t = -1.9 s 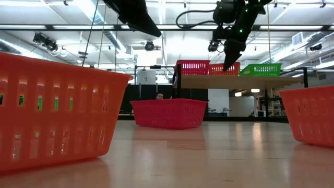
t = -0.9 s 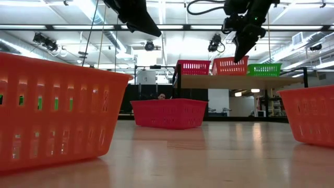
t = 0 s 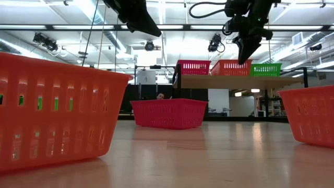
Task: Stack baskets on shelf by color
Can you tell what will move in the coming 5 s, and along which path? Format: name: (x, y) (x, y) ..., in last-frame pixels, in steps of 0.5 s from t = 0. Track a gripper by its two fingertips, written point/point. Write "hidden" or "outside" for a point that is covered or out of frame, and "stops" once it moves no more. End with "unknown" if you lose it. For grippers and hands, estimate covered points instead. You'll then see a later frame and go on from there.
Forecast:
green plastic basket: (263, 71) (263, 71) (263, 71) (264, 71) (266, 71) (270, 70) (271, 69) (271, 67) (273, 68) stops
robot's left gripper: (160, 35)/(160, 34) (160, 35)/(160, 34) (160, 35)/(160, 34) (158, 38)/(158, 37) (156, 39)/(156, 38) (155, 40)/(155, 40) (155, 41)/(154, 40) (155, 41)/(154, 40) (155, 41)/(155, 40) (155, 41)/(155, 40) (154, 38)/(154, 38)
robot's right gripper: (240, 64)/(239, 64) (243, 56)/(241, 56) (267, 53)/(266, 52) (261, 61)/(260, 61) (266, 69)/(264, 69) (277, 70)/(276, 70) (281, 65)/(280, 64) (268, 55)/(268, 57) (275, 57)/(274, 58) (279, 57)/(278, 55) (290, 49)/(290, 51)

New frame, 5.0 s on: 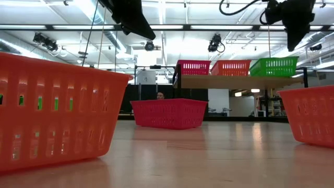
red plastic basket: (169, 113) (169, 113) (169, 113) (169, 113) (169, 113) (169, 113) (169, 113) (169, 113) (166, 113) (174, 113) (185, 79)
robot's left gripper: (154, 38)/(154, 38) (154, 36)/(154, 36) (155, 29)/(154, 28) (154, 32)/(154, 32) (154, 63)/(154, 63) (181, 45)/(184, 39) (191, 75)/(199, 67) (190, 100)/(199, 98) (187, 116)/(195, 116) (191, 112)/(192, 112) (200, 72)/(200, 72)
robot's right gripper: (290, 49)/(290, 51) (298, 70)/(299, 69) (291, 70)/(292, 69) (288, 68)/(290, 69) (259, 55)/(258, 58) (247, 70)/(245, 74) (241, 76)/(240, 80) (247, 76)/(245, 80) (254, 77)/(251, 81) (263, 74)/(260, 79) (268, 73)/(263, 78)

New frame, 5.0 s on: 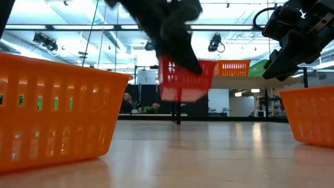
red plastic basket: (185, 79) (198, 21) (195, 33) (194, 40) (193, 48) (193, 53) (192, 59) (193, 66) stops
robot's left gripper: (200, 72)/(200, 72) (210, 17)/(210, 17) (204, 32)/(204, 32) (202, 39)/(202, 39) (202, 50)/(202, 50) (202, 50)/(202, 50) (200, 50)/(202, 51) (202, 48)/(204, 48) (192, 56)/(193, 54) (195, 29)/(195, 25) outside
robot's right gripper: (268, 73)/(263, 78) (272, 70)/(267, 75) (271, 69)/(266, 74) (272, 69)/(266, 74) (276, 70)/(270, 74) (280, 69)/(274, 74) (283, 68)/(276, 73) (284, 68)/(277, 73) (289, 67)/(282, 73) (289, 63)/(282, 69) (296, 56)/(288, 63)

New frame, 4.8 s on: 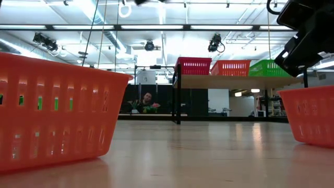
orange plastic basket: (55, 111) (55, 111) (53, 110) (50, 111) (45, 112) (56, 111) (111, 106) (167, 101) (212, 56) (225, 9) (221, 14)
robot's left gripper: outside outside outside outside outside outside (39, 129)/(37, 130) (170, 114)/(170, 114) (221, 61)/(221, 61) (235, 9)/(235, 9) (231, 9)/(232, 9)
robot's right gripper: (292, 59)/(284, 65) (298, 55)/(289, 62) (294, 46)/(285, 54) (293, 45)/(285, 53) (291, 38)/(283, 47) (295, 36)/(286, 45) (297, 37)/(287, 46) (305, 44)/(295, 53) (279, 61)/(273, 65) (279, 56)/(274, 61) (280, 59)/(275, 64)

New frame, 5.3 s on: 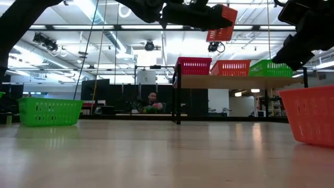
orange plastic basket: (222, 23) (225, 27) (228, 30) (226, 34) (220, 39) (214, 42) (208, 44) (206, 42) (206, 40) (206, 31) (213, 25)
robot's left gripper: (232, 22)/(232, 22) (228, 36)/(229, 36) (232, 39)/(232, 39) (228, 49)/(228, 50) (218, 49)/(217, 49) (211, 56)/(211, 56) (201, 58)/(200, 59) (195, 52)/(195, 53) (196, 50)/(196, 50) (202, 43)/(200, 45) (193, 9)/(192, 12)
robot's right gripper: (276, 58)/(272, 63) (252, 31)/(250, 36) outside outside (225, 9)/(230, 14) (212, 20)/(217, 26) (214, 28)/(217, 33) (216, 20)/(219, 26) (222, 37)/(224, 40) (222, 39)/(222, 39) (227, 32)/(227, 32)

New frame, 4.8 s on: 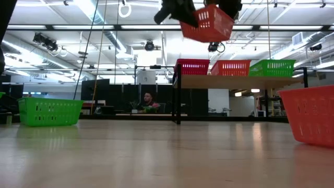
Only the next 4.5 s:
orange plastic basket: (207, 24) (225, 27) (226, 44) (230, 55) (234, 65) (233, 66) stops
robot's left gripper: (200, 20)/(199, 22) outside outside outside outside (205, 10)/(205, 9) (204, 11)/(205, 11) (203, 13)/(203, 12) (204, 16)/(205, 16) (197, 31)/(197, 31)
robot's right gripper: (223, 36)/(223, 36) (234, 27)/(234, 27) (231, 41)/(231, 41) (231, 58)/(231, 58) (231, 61)/(230, 61) (227, 59)/(227, 61) (229, 66)/(229, 66) (224, 65)/(223, 66) (236, 63)/(236, 64) (233, 36)/(235, 40)

